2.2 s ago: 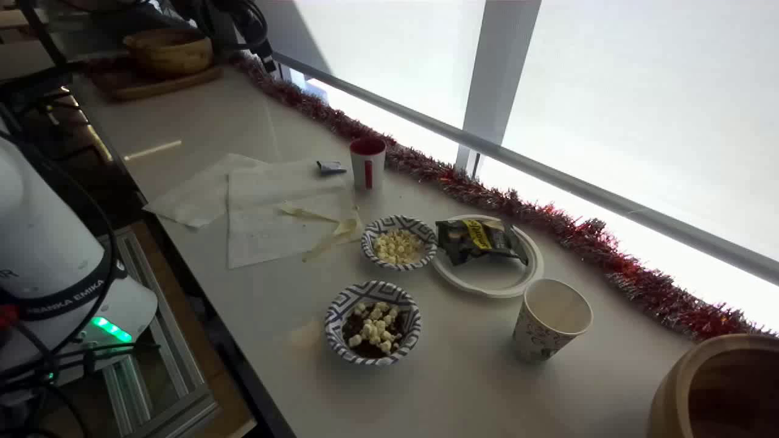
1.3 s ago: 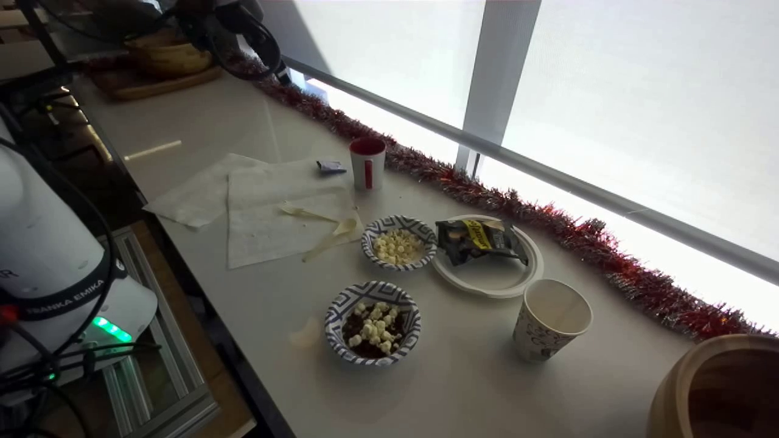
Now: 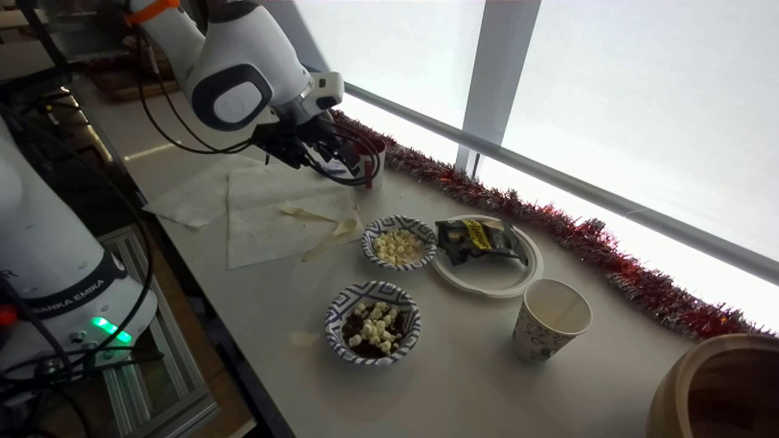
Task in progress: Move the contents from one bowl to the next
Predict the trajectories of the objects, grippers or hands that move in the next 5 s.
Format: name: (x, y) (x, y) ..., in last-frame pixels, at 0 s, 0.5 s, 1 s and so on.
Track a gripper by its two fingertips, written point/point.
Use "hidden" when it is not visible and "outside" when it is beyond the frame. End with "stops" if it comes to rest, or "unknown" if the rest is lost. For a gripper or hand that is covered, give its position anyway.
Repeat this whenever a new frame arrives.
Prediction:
gripper: (355, 172)/(330, 159) (355, 169)/(331, 157) (365, 189)/(339, 177) (358, 183)/(331, 173) (354, 185)/(326, 177) (353, 198)/(326, 187) (350, 217)/(325, 203) (353, 238)/(328, 219) (347, 253)/(321, 229) (348, 245)/(317, 222) (342, 239)/(311, 217)

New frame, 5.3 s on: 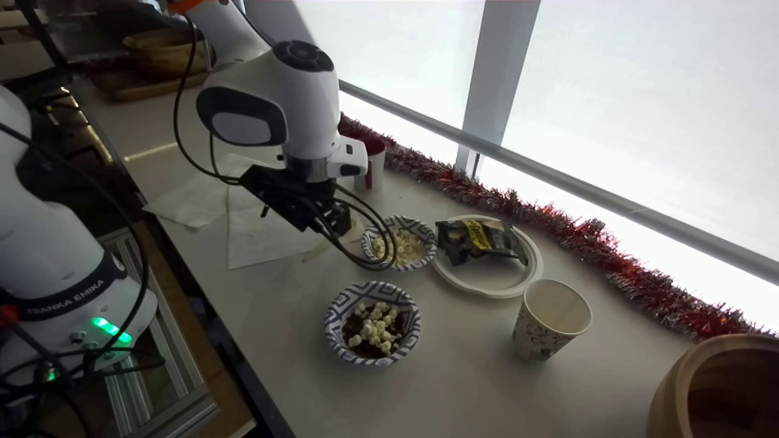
cream plastic spoon: (331, 238) (331, 238) (333, 236) (335, 232) (338, 227) (348, 213) (361, 196) (372, 194) (375, 204) (375, 212) (374, 212)
gripper: (334, 238)/(304, 216) (329, 247)/(302, 225) (333, 242)/(321, 231) (336, 244)/(323, 232) (337, 234)/(334, 231) (354, 216)/(350, 213) (364, 196)/(360, 193) (374, 197)/(370, 194) (376, 208)/(372, 205) (384, 206)/(370, 198) (380, 199)/(359, 187)

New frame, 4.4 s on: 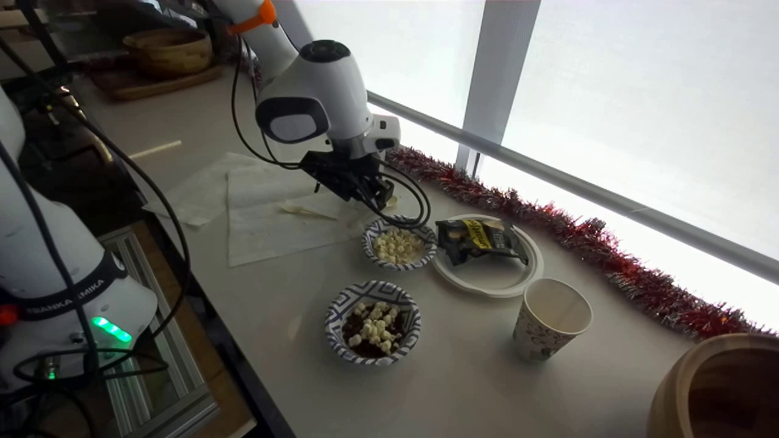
cream plastic spoon: (375, 212) (374, 212) (374, 212) (374, 212) (374, 212) (374, 212) (374, 212) (381, 198) (372, 197) (364, 202) (347, 215)
gripper: (382, 208)/(370, 200) (382, 202)/(360, 189) (379, 194)/(358, 181) (383, 202)/(360, 185) (388, 203)/(366, 185) (384, 210)/(371, 198) (379, 212)/(373, 205) (383, 199)/(380, 196) (367, 197)/(363, 194) (353, 219)/(349, 215) (317, 222)/(312, 217)

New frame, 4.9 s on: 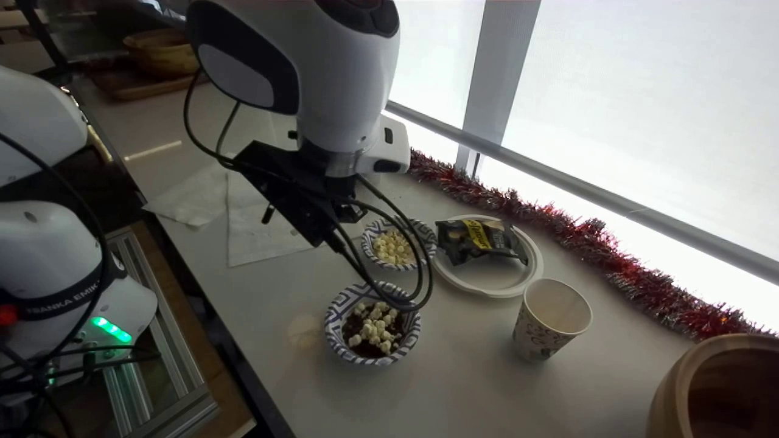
cream plastic spoon: (349, 212) (339, 224) (331, 255) (334, 293) (340, 310) (345, 318) (351, 323) (360, 320) (367, 317) (371, 314) (370, 311)
gripper: (328, 220)/(324, 216) (316, 222)/(311, 216) (305, 247)/(301, 241) (308, 291)/(306, 283) (324, 305)/(322, 297) (329, 316)/(328, 308) (334, 315)/(333, 307) (349, 314)/(347, 307) (359, 315)/(356, 308) (371, 320)/(368, 313) (374, 321)/(371, 314)

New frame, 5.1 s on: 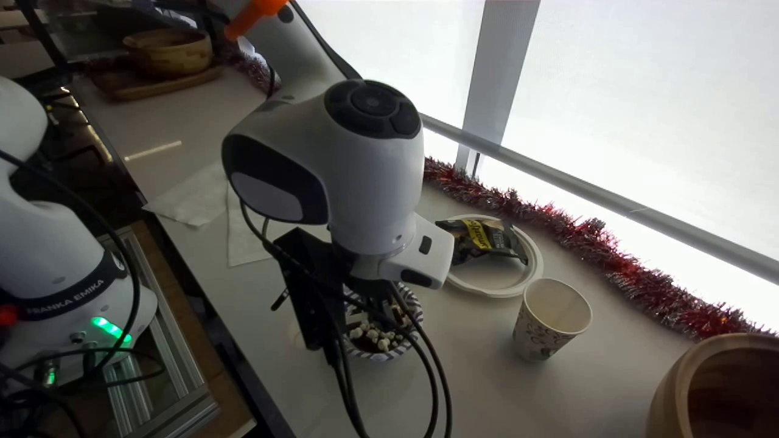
cream plastic spoon: (370, 310) (368, 307) (367, 303) (372, 272) (365, 234) (360, 217) (358, 220) (360, 226) (366, 229) (369, 225) (385, 231)
gripper: (373, 320)/(370, 314) (366, 318)/(362, 312) (364, 322)/(360, 316) (371, 289)/(365, 285) (372, 226)/(366, 225) (367, 211)/(361, 210) (364, 224)/(358, 221) (360, 220)/(354, 216) (366, 222)/(361, 217) (362, 213)/(358, 207) (374, 220)/(369, 215)

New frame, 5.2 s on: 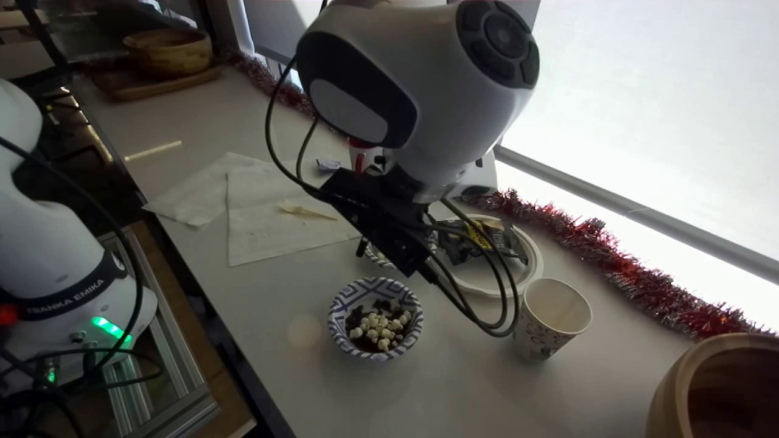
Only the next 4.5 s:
cream plastic spoon: (394, 235) (382, 238) (369, 242) (361, 272) (355, 306) (358, 299) (358, 292) (353, 289) (365, 254) (375, 203)
gripper: (386, 227)/(381, 222) (384, 235)/(378, 230) (370, 242)/(365, 237) (366, 273)/(363, 267) (362, 308)/(360, 303) (365, 297)/(361, 295) (370, 284)/(365, 284) (361, 285)/(356, 286) (375, 252)/(370, 251) (378, 197)/(373, 196)

